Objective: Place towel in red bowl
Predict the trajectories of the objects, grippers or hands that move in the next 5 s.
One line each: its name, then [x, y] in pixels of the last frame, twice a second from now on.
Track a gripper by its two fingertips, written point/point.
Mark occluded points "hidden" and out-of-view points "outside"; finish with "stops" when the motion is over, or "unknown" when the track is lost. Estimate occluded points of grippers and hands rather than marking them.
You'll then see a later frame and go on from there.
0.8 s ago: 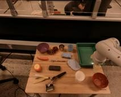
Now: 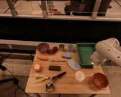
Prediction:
robot's right gripper: [94, 71]/[91, 57] [94, 71]/[91, 57] [94, 71]/[91, 57] [92, 72]/[87, 58] [89, 73]/[84, 60] [84, 74]/[78, 61] [80, 74]/[74, 62] [81, 74]/[74, 62] [80, 69]/[74, 56] [80, 63]/[75, 51] [79, 64]/[75, 51]

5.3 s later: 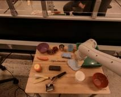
robot's right gripper: [79, 65]/[75, 53] [78, 65]/[74, 54] [78, 67]/[74, 55] [78, 68]/[74, 57] [78, 68]/[73, 58] [78, 69]/[73, 59] [78, 70]/[73, 60] [78, 70]/[74, 62] [77, 69]/[75, 65] [76, 67]/[76, 67] [77, 67]/[77, 66]

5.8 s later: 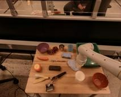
light blue towel: [74, 65] [74, 65] [74, 65] [74, 65] [74, 65] [74, 65] [74, 65] [74, 65] [73, 65] [73, 66] [75, 68]
robot's right gripper: [80, 70]/[75, 62] [80, 71]/[74, 61] [79, 71]/[73, 61] [78, 70]/[72, 60] [77, 69]/[71, 59] [76, 68]/[70, 59] [77, 68]/[72, 59] [78, 68]/[73, 59] [76, 69]/[70, 61] [73, 69]/[69, 63] [72, 66]/[71, 65]

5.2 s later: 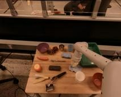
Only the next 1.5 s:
light blue towel: [75, 68] [75, 67] [77, 63] [85, 64]
robot's right gripper: [73, 66]/[72, 65] [73, 63]/[72, 62] [74, 59]/[73, 58] [83, 60]/[82, 58]

